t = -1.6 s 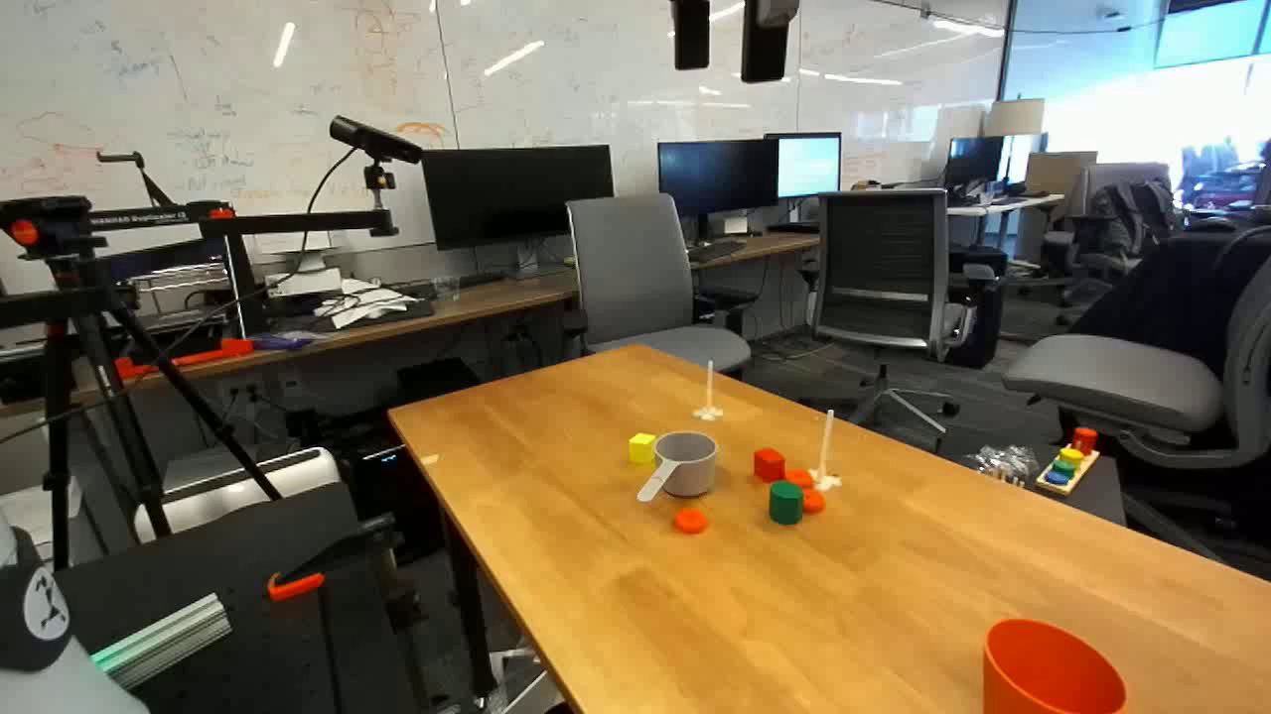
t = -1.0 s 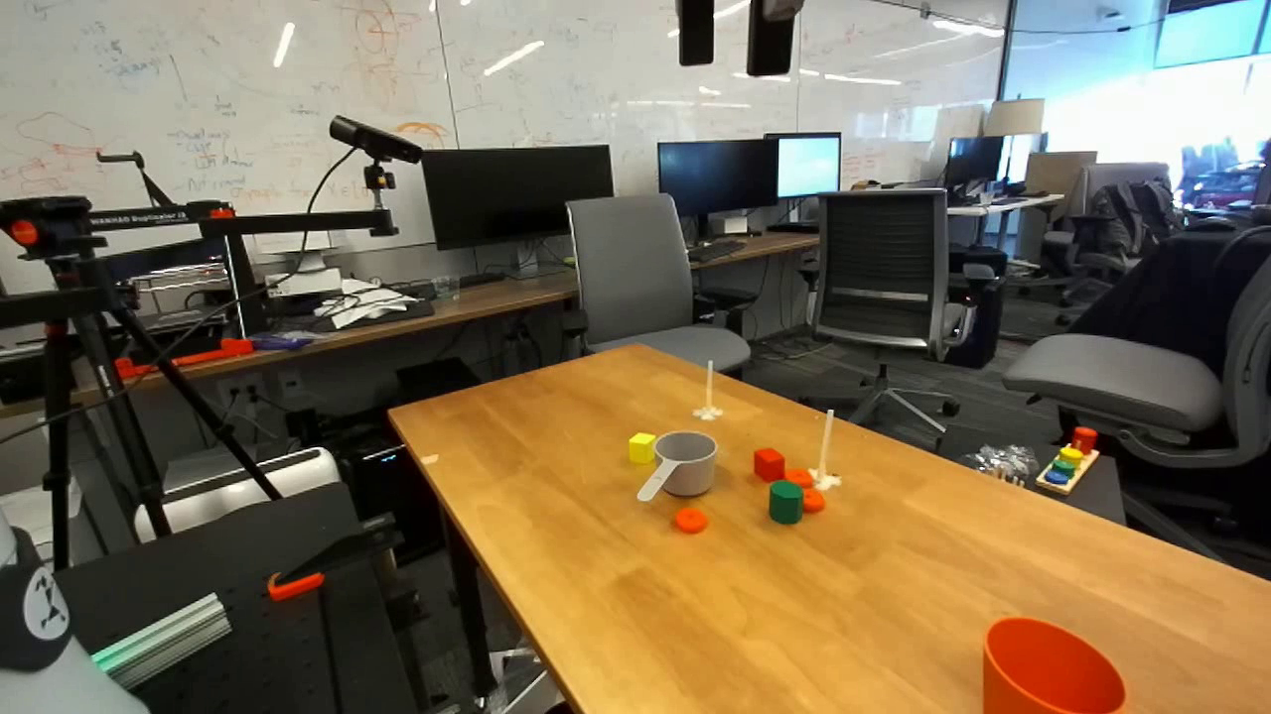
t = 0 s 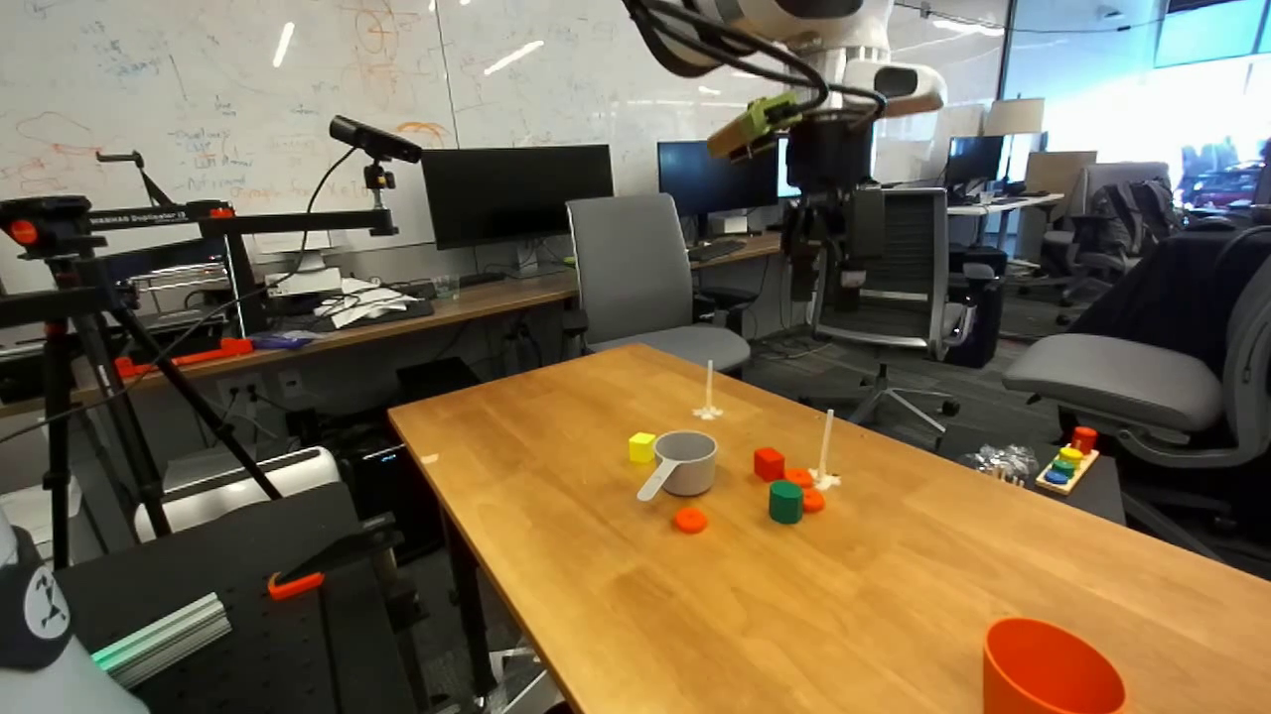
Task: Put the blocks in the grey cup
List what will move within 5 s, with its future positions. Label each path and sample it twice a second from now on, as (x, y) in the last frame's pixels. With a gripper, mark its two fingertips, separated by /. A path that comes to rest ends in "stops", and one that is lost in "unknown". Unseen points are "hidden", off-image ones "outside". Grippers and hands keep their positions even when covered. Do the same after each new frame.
red cube block: (769, 464) (769, 464) (769, 464) (769, 464) (769, 464) (769, 464) (769, 459) (771, 432) (751, 397) (719, 402) (700, 411)
gripper: (847, 315)/(805, 305) (846, 348)/(806, 337) (797, 410)/(762, 394) (769, 450)/(734, 435) (785, 457)/(748, 442) (780, 477)/(750, 464) (775, 477)/(760, 471) (782, 442)/(767, 437) (756, 410)/(743, 407) (721, 409)/(711, 405) (697, 422)/(688, 419)

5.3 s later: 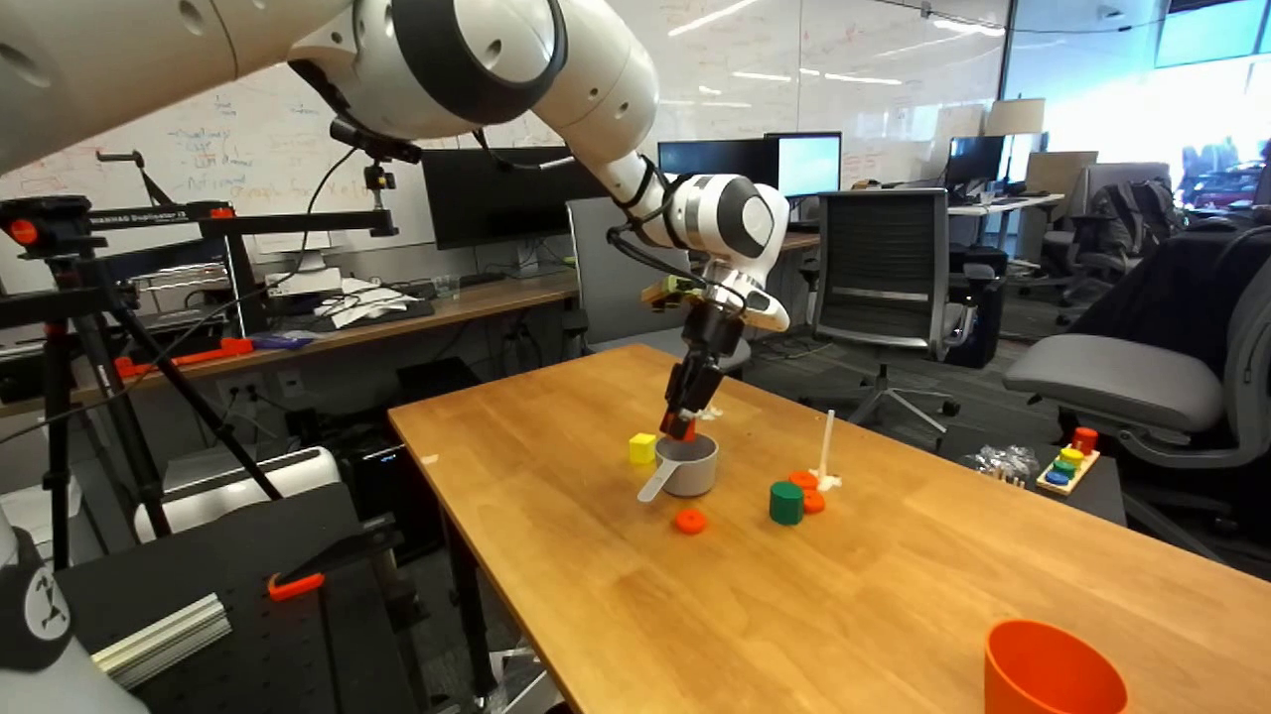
red cube block: (681, 426) (689, 464) (689, 466) (689, 466) (689, 466) (689, 466) (690, 466) (693, 468) stops
yellow cube block: (641, 448) (641, 448) (641, 448) (641, 448) (644, 448) (645, 448) (645, 448) (645, 448) (650, 444) (685, 414) (719, 383)
gripper: (677, 437)/(669, 434) (695, 437)/(675, 431) (688, 420)/(661, 418) (676, 433)/(642, 430) (683, 435)/(643, 432) (680, 414)/(640, 414) (678, 421)/(636, 421) (672, 440)/(629, 438) (665, 453)/(631, 451) (662, 455)/(647, 454) (728, 412)/(713, 412)

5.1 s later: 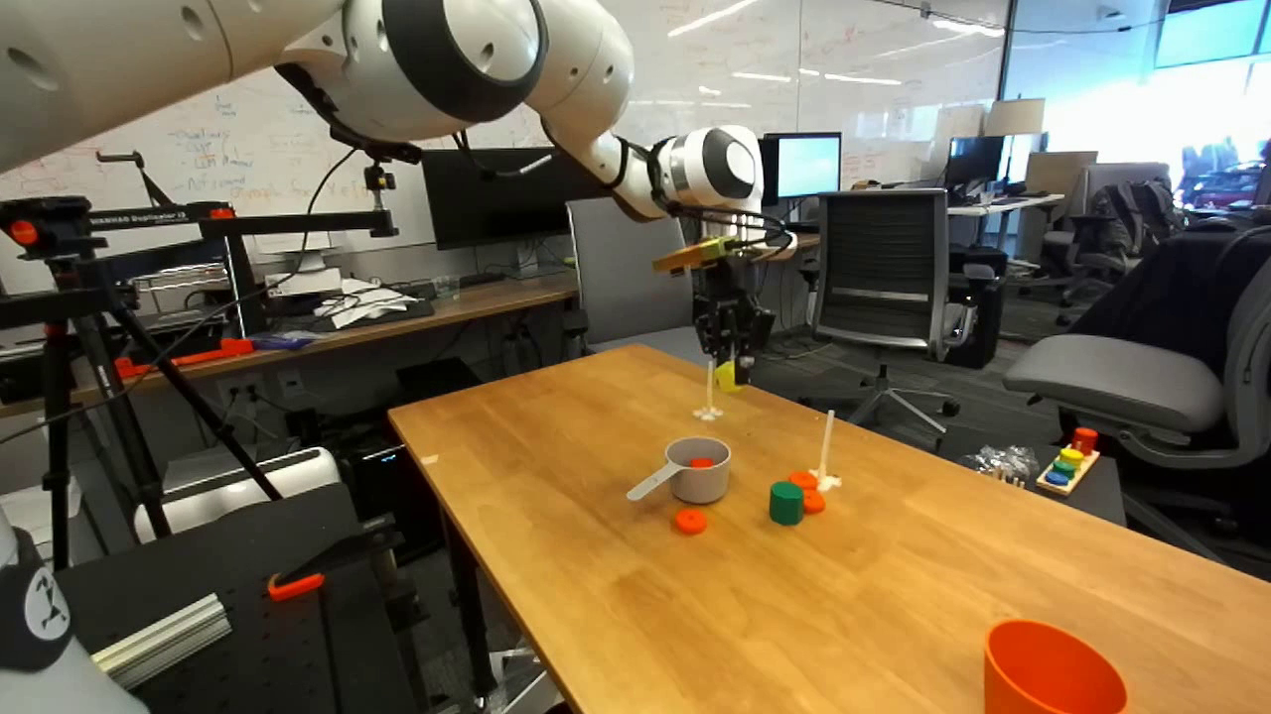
yellow cube block: (729, 375) (723, 353) (701, 414) (697, 461) stops
green cylinder block: (786, 502) (786, 502) (786, 502) (786, 502) (786, 502) (786, 502) (786, 502) (786, 502) (786, 502) (789, 499) (797, 478)
gripper: (743, 385)/(727, 385) (734, 358)/(720, 358) (709, 420)/(698, 418) (716, 440)/(690, 435) (783, 398)/(738, 403) (836, 404)/(788, 405) (831, 456)/(785, 443) (817, 478)/(771, 461) (814, 497)/(770, 477) (804, 515)/(780, 500) (815, 496)/(794, 481)

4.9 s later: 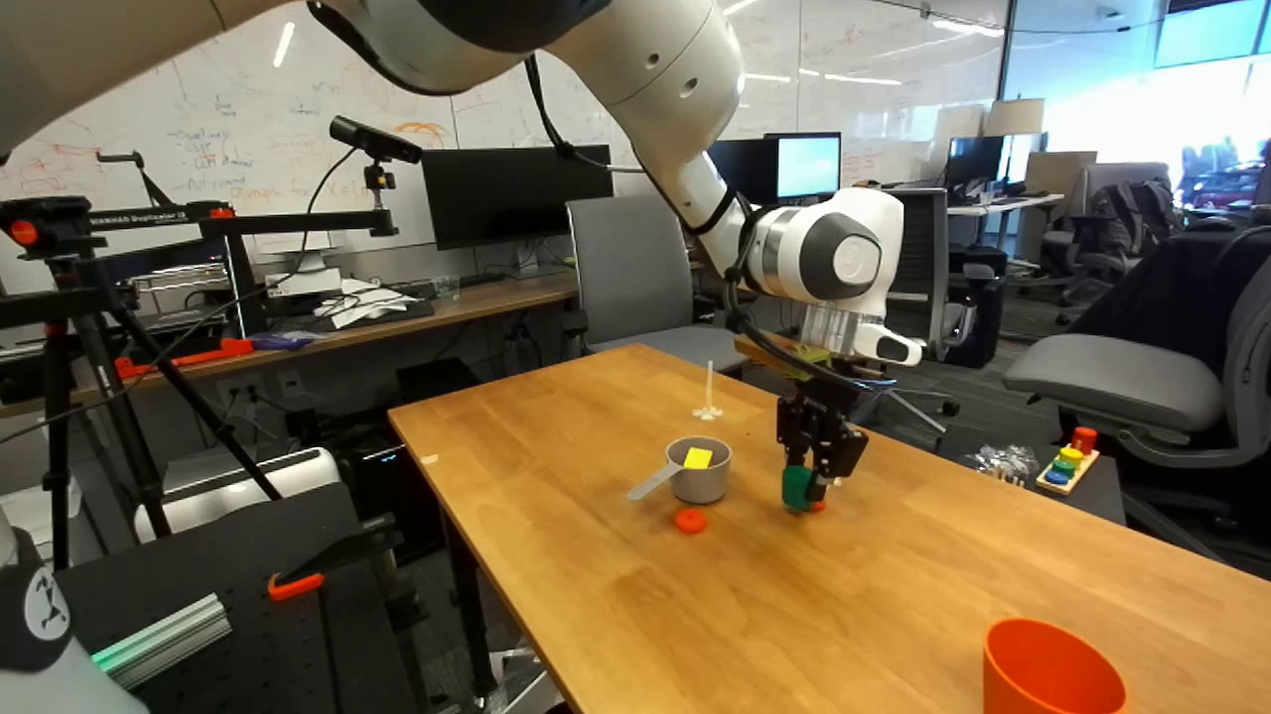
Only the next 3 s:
green cylinder block: (798, 488) (778, 426) (743, 404) (715, 408) (695, 420) (701, 443) (701, 446)
gripper: (814, 504)/(793, 489) (793, 429)/(773, 416) (756, 416)/(737, 402) (727, 421)/(709, 408) (708, 434)/(690, 420) (710, 440)/(683, 419) (721, 433)/(681, 408)

